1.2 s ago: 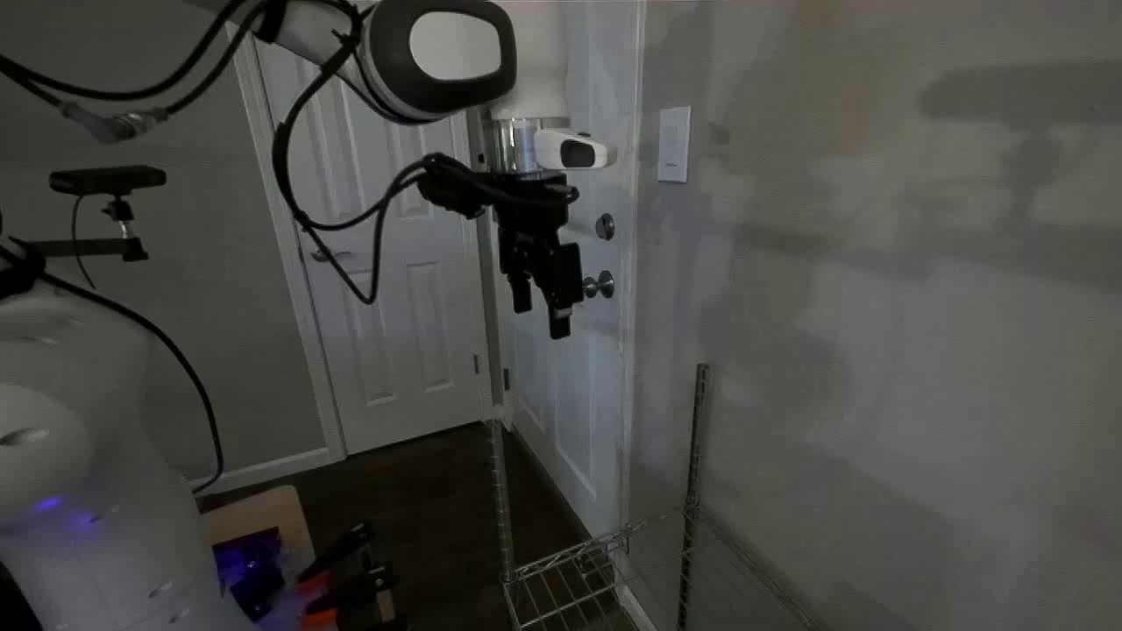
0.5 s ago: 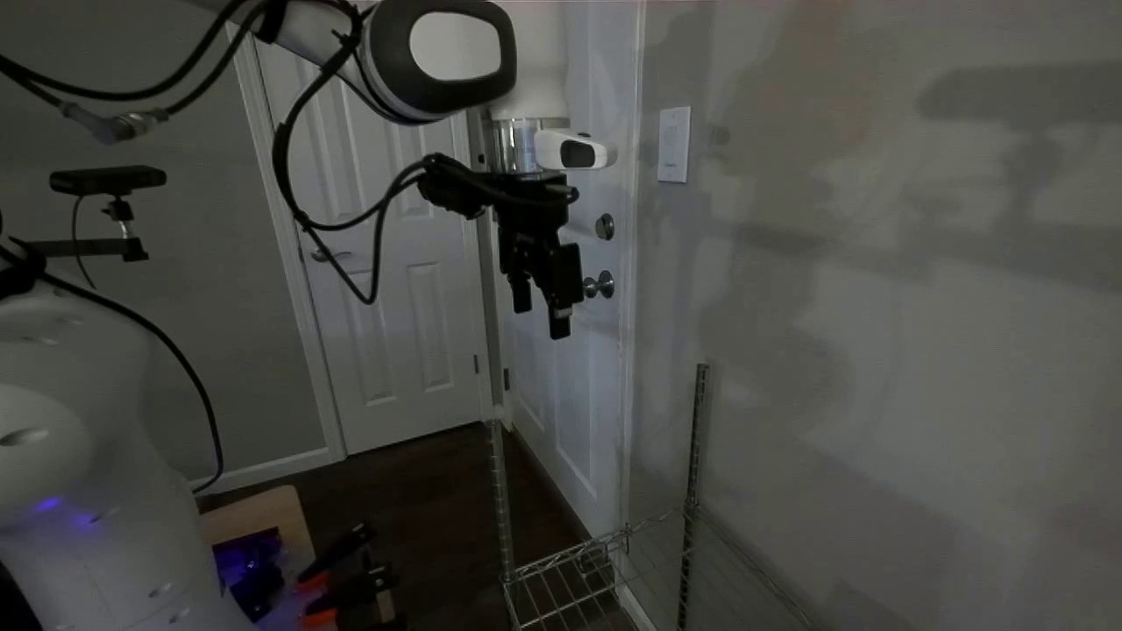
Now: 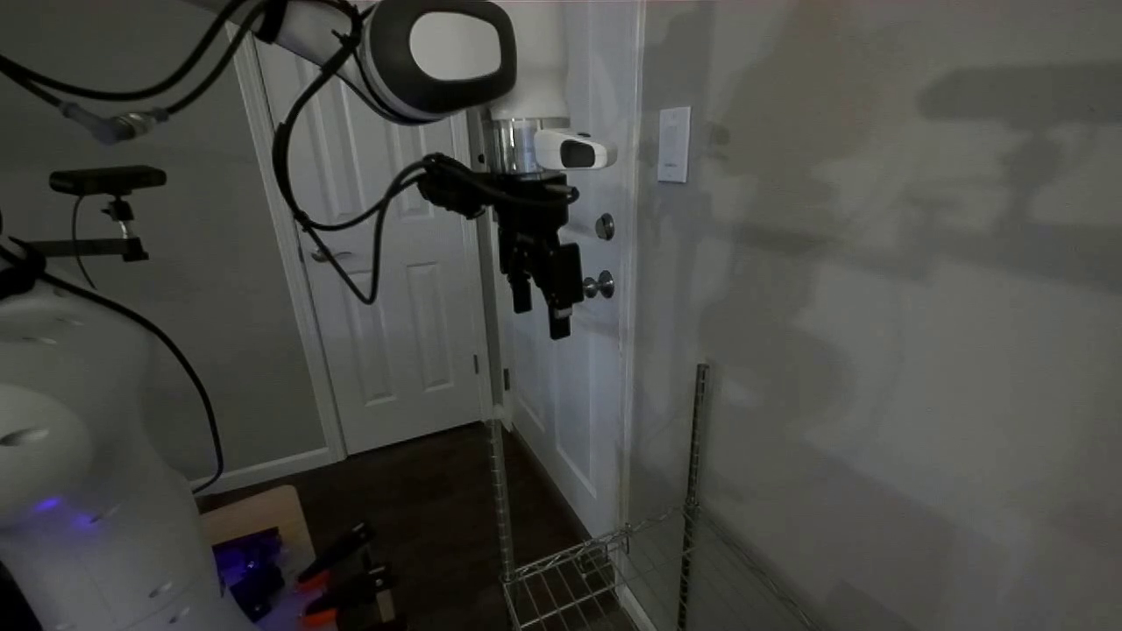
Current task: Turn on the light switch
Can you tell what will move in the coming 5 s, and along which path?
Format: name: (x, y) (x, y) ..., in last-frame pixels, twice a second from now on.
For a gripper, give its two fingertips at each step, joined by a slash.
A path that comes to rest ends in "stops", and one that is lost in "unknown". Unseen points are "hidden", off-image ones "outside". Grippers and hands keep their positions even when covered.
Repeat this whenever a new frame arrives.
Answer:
gripper: (559, 336)/(526, 314) (555, 340)/(529, 322) (562, 327)/(552, 321) (582, 278)/(582, 278) (554, 237)/(553, 237) (556, 242)/(555, 242) (565, 232)/(565, 232) (590, 204)/(590, 204) (604, 177)/(604, 177) (617, 167)/(617, 167) (622, 150)/(622, 150)

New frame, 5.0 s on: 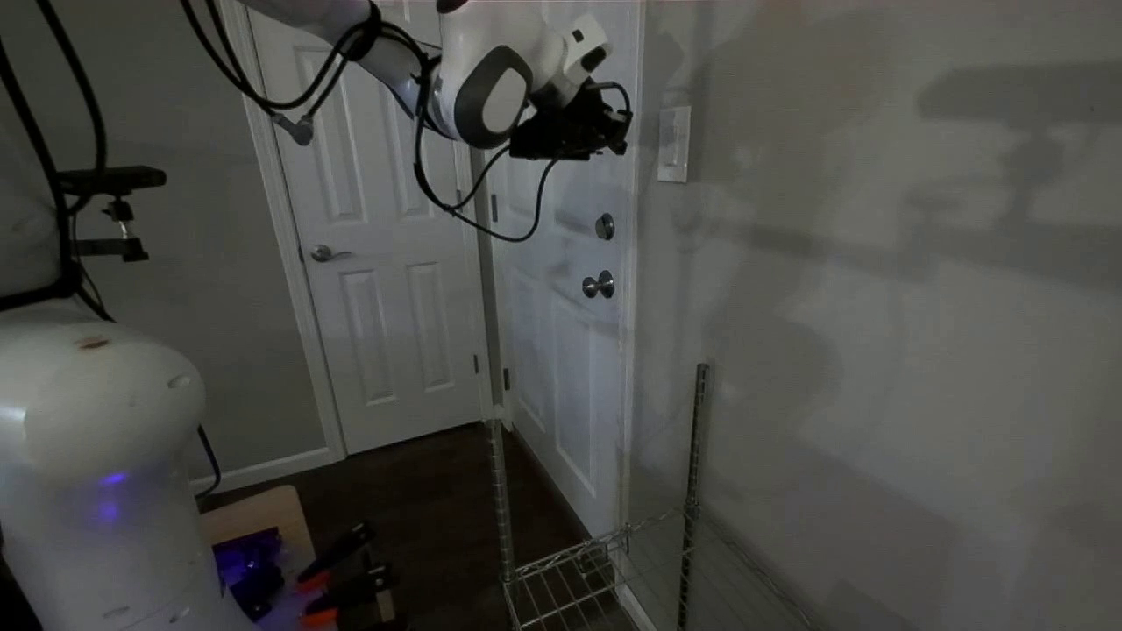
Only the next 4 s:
gripper: (622, 150)/(622, 150) (622, 151)/(622, 151) (619, 149)/(618, 149) (627, 151)/(626, 151) (641, 144)/(641, 144) (670, 143)/(669, 143) (671, 141)/(671, 141) (664, 119)/(663, 119) (663, 115)/(663, 115)

